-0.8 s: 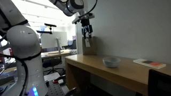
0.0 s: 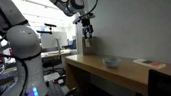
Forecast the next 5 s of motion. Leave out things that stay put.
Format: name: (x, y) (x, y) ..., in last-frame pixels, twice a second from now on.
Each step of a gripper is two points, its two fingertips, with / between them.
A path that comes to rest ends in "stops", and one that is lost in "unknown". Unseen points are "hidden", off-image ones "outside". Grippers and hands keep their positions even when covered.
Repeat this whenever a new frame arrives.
marker with green cap: hidden hidden hidden hidden hidden hidden hidden (115, 55) (123, 56) (127, 63) (128, 65)
gripper: (91, 38)/(86, 39) (103, 43)/(99, 42) (109, 52)/(106, 50) (114, 60)/(110, 56) (114, 63)/(112, 60) (114, 64)/(113, 63) (114, 61)/(113, 60) (118, 54)/(117, 53) (127, 56)/(125, 56) (132, 62)/(130, 62) (138, 64)/(133, 63)

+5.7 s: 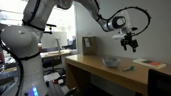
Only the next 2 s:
gripper: (135, 52)/(126, 50) (127, 46)/(119, 45) (123, 43)/(116, 42) stops

